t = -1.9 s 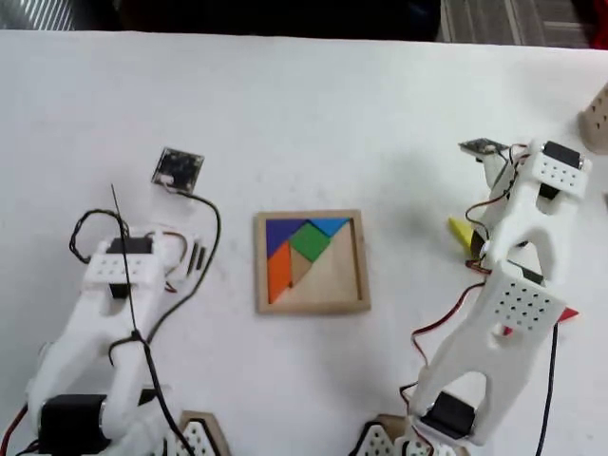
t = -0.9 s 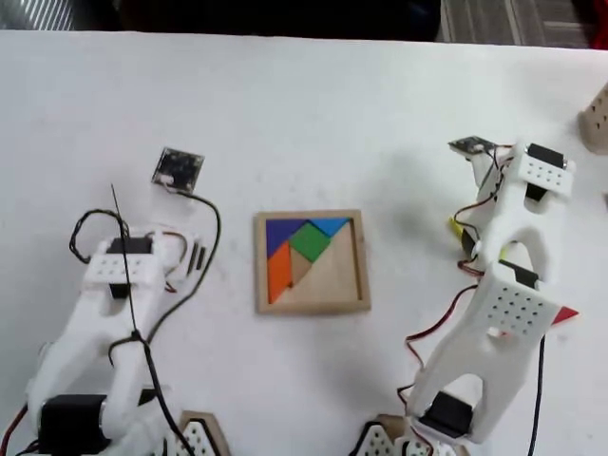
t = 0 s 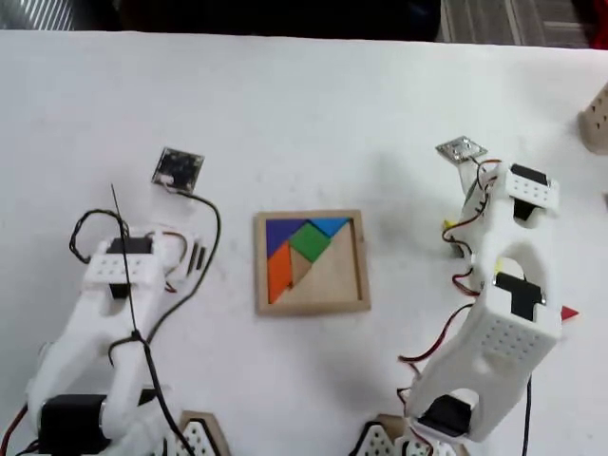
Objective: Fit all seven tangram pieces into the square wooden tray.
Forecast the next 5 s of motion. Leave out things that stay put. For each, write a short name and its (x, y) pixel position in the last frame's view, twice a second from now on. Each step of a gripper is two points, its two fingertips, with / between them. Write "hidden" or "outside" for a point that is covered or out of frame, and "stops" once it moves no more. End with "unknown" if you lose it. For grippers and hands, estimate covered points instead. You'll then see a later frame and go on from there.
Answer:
yellow triangle tangram piece: (480, 244) (480, 244) (489, 249) (495, 258) (493, 264) (489, 267) (489, 267) (490, 269) (491, 271) (492, 274) (488, 281)
right gripper: (460, 253)/(486, 232) (460, 253)/(486, 232) (472, 255)/(497, 236) (471, 265)/(499, 246) (469, 273)/(498, 259) (473, 268)/(500, 264) (467, 263)/(498, 265) (469, 261)/(498, 263) (471, 260)/(498, 261) (475, 258)/(500, 259) (477, 252)/(501, 256)

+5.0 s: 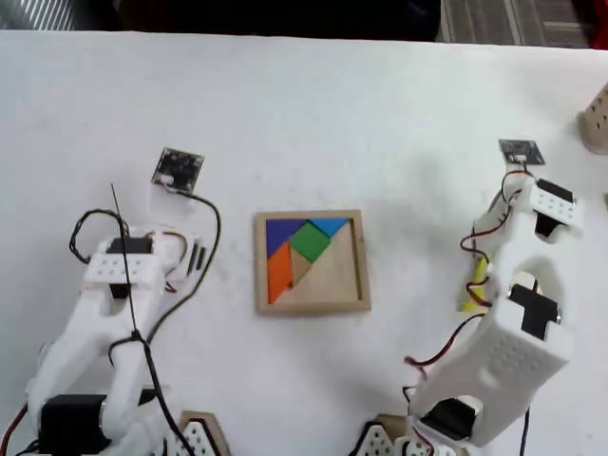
yellow triangle tangram piece: (488, 281) (478, 307) (460, 297) (442, 288) (427, 283) (426, 282) (423, 277) (412, 267) (406, 262) (410, 260) (412, 247)
right gripper: (477, 252)/(501, 256) (484, 292)/(501, 297) (462, 288)/(478, 292) (442, 286)/(458, 289) (428, 290)/(445, 293) (412, 282)/(433, 284) (411, 266)/(432, 268) (402, 259)/(424, 260) (382, 262)/(409, 258) (388, 268)/(411, 255) (403, 264)/(424, 252)

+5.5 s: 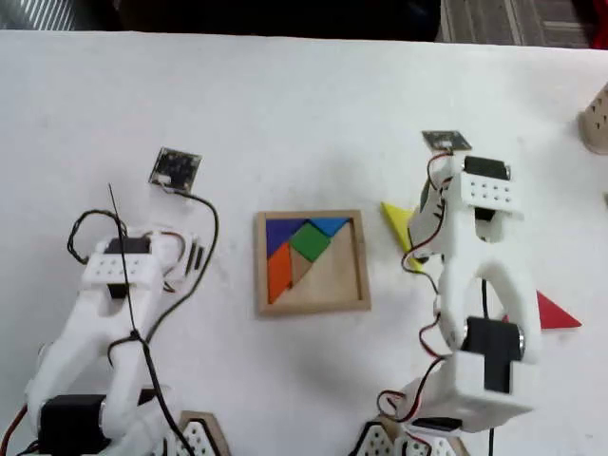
yellow triangle tangram piece: (413, 233) (413, 233) (413, 233) (413, 233) (413, 233) (411, 230) (409, 228) (406, 221) (404, 220) stops
right gripper: (418, 257)/(438, 249) (401, 249)/(425, 237) (385, 241)/(412, 224) (385, 240)/(412, 224) (390, 242)/(417, 225) (390, 240)/(417, 222) (393, 241)/(418, 221) (396, 237)/(421, 219) (391, 229)/(416, 211) (382, 227)/(408, 207) (383, 224)/(407, 204)

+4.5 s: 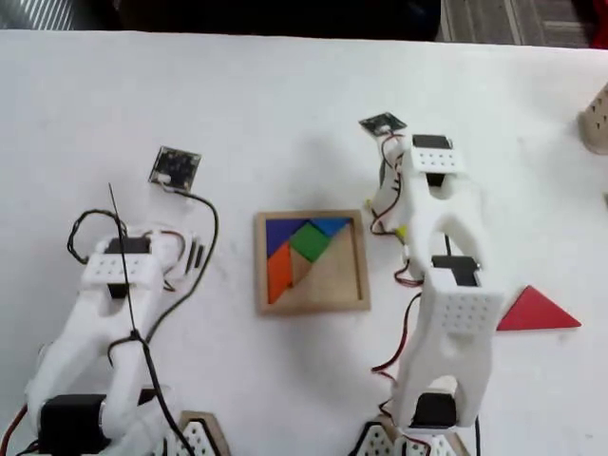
yellow triangle tangram piece: (403, 219) (402, 217) (402, 217) (399, 218) (393, 214) (393, 214) (393, 214) (393, 213) (388, 215) (383, 219) (383, 219)
right gripper: (382, 227)/(408, 207) (383, 224)/(407, 204) (384, 223)/(408, 203) (387, 225)/(410, 204) (396, 218)/(418, 199) (417, 232)/(438, 218) (417, 234)/(440, 224) (390, 218)/(416, 205) (382, 212)/(407, 195) (372, 223)/(397, 204) (368, 229)/(395, 210)

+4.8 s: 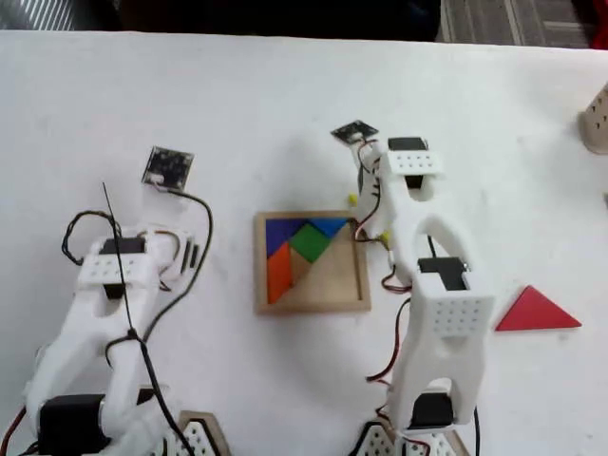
yellow triangle tangram piece: (383, 219) (383, 219) (384, 219) (384, 219) (385, 217) (389, 213) (387, 202) (375, 187) (369, 179) stops
right gripper: (366, 233)/(392, 213) (372, 224)/(398, 207) (372, 221)/(398, 204) (365, 227)/(392, 208) (370, 226)/(395, 207) (376, 219)/(400, 198) (381, 215)/(404, 193) (385, 206)/(408, 185) (381, 195)/(405, 175) (369, 183)/(396, 165) (356, 185)/(385, 165)

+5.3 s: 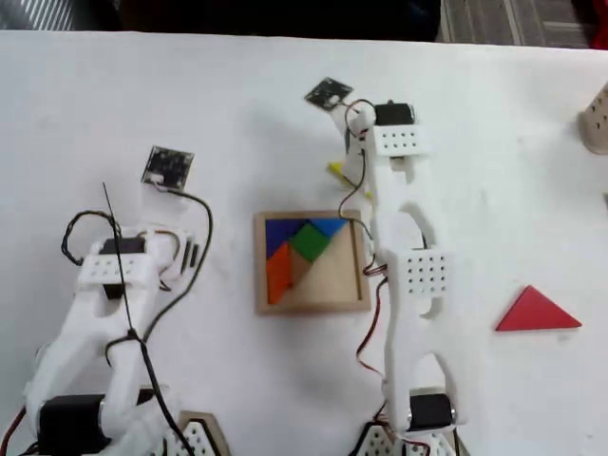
yellow triangle tangram piece: (367, 179) (364, 179) (366, 183) (354, 213) (308, 273) (304, 277) (300, 281) (302, 285) (308, 285) (317, 280) (324, 276)
left gripper: (158, 265)/(171, 267) (158, 265)/(171, 267) (158, 265)/(171, 267) (158, 265)/(171, 267) (158, 265)/(171, 267) (158, 265)/(170, 267) (158, 265)/(169, 267) (201, 288)/(211, 292) (252, 302)/(262, 308) (273, 282)/(283, 287) (289, 265)/(299, 270)
right gripper: (352, 188)/(383, 166) (347, 197)/(378, 171) (351, 193)/(374, 175) (337, 213)/(360, 202) (300, 269)/(323, 259) (341, 272)/(368, 262) (382, 275)/(412, 265) (420, 304)/(449, 300) (444, 332)/(469, 333) stops

